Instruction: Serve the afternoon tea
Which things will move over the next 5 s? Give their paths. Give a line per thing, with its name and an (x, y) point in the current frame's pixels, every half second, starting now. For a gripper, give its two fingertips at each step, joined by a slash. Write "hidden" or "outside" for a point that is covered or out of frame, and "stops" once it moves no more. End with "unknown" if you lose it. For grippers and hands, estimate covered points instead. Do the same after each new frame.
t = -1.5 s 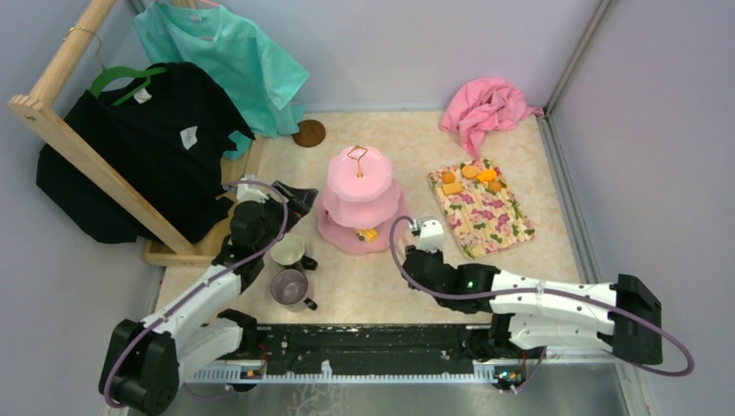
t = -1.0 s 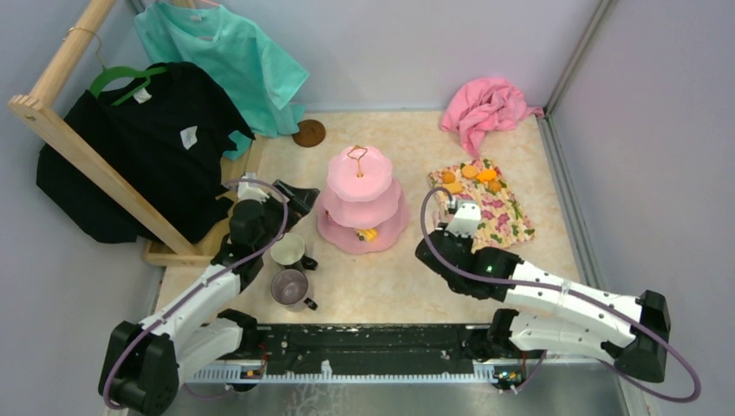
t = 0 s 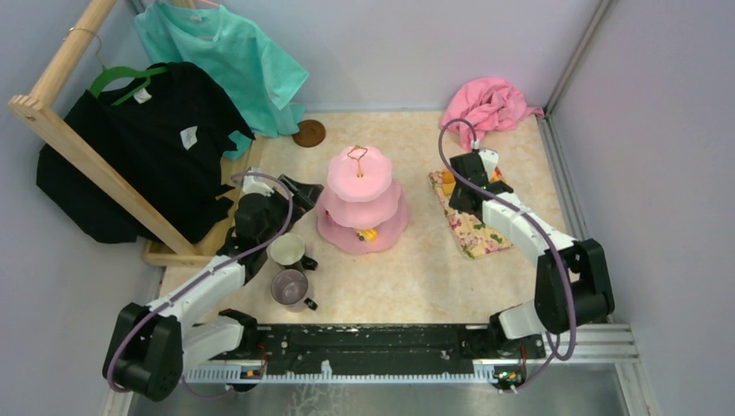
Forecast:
orange fish-shaped pastry: (488, 176) hidden hidden hidden hidden (510, 186) (499, 183) (493, 182) (491, 182) (490, 182) hidden
right gripper: (458, 176)/(471, 175) (457, 173)/(470, 173) (456, 171)/(468, 171) (455, 169)/(467, 169) (463, 176)/(475, 176) (472, 190)/(481, 196) (488, 185)/(499, 189) (496, 183)/(508, 187) (496, 184)/(508, 189) (495, 187)/(506, 191) (490, 191)/(501, 195)

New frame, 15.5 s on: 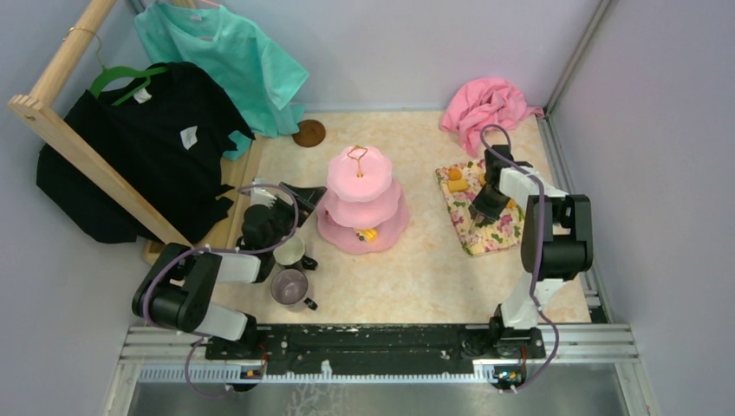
orange fish-shaped pastry: (487, 179) (487, 179) (486, 179) (450, 151) (401, 144) (377, 144) (369, 148) (369, 148) (369, 148) (369, 149) (369, 157)
left gripper: (327, 187)/(315, 208) (322, 185)/(310, 207) (317, 183)/(306, 206) (311, 172)/(302, 196) (313, 162)/(302, 187) (315, 159)/(303, 184) (317, 160)/(304, 184) (319, 160)/(307, 184) stops
right gripper: (480, 195)/(490, 199) (481, 198)/(491, 201) (481, 200)/(490, 202) (447, 181)/(456, 181) (402, 173)/(411, 172) (381, 171)/(391, 169) (375, 173)/(384, 171) stops

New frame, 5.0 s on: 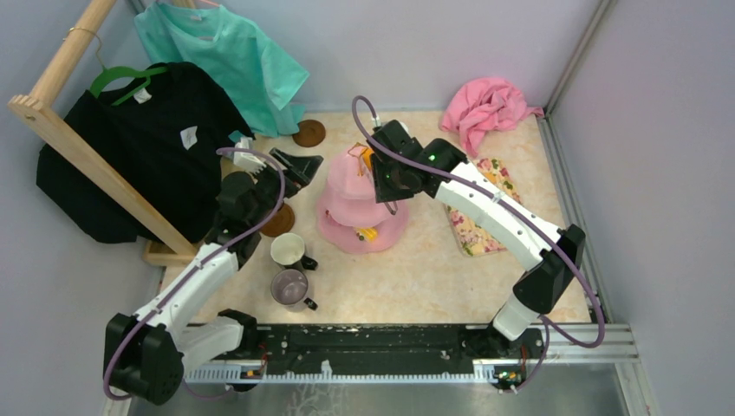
left gripper: (324, 157)/(310, 182) (325, 156)/(312, 180) (327, 155)/(315, 179) (328, 153)/(316, 178) (330, 154)/(316, 179) (330, 155)/(318, 179) (337, 162)/(324, 183) (338, 164)/(324, 185) stops
right gripper: (374, 178)/(384, 174) (374, 178)/(384, 174) (378, 178)/(387, 171) (380, 179)/(389, 171) (386, 184)/(394, 175) (433, 190)/(443, 183) (472, 191)/(485, 188) (474, 184)/(487, 184) stops

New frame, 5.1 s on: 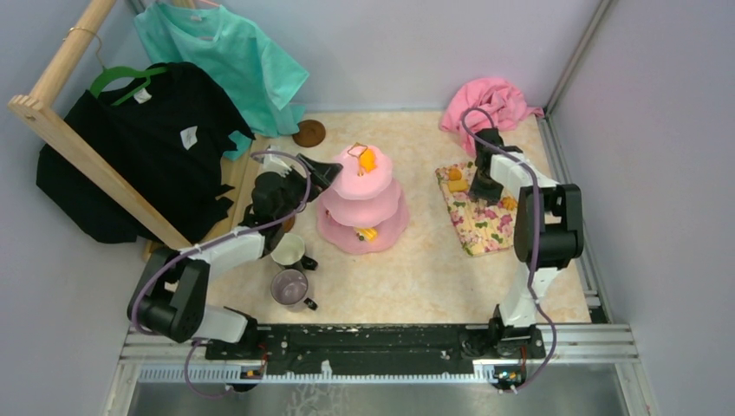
left gripper: (343, 165)/(330, 184) (346, 162)/(332, 180) (344, 161)/(331, 180) (338, 158)/(326, 179) (332, 154)/(320, 177) (324, 159)/(313, 183) (316, 163)/(306, 189) (308, 163)/(300, 191) stops
right gripper: (478, 184)/(490, 186) (479, 184)/(490, 186) (478, 183)/(487, 185) (467, 178)/(476, 179) (454, 174)/(464, 174) (410, 185)/(419, 184) (366, 195)/(375, 193) (344, 196)/(354, 193) (332, 197)/(341, 192) (335, 196)/(345, 191) (338, 195)/(349, 190)

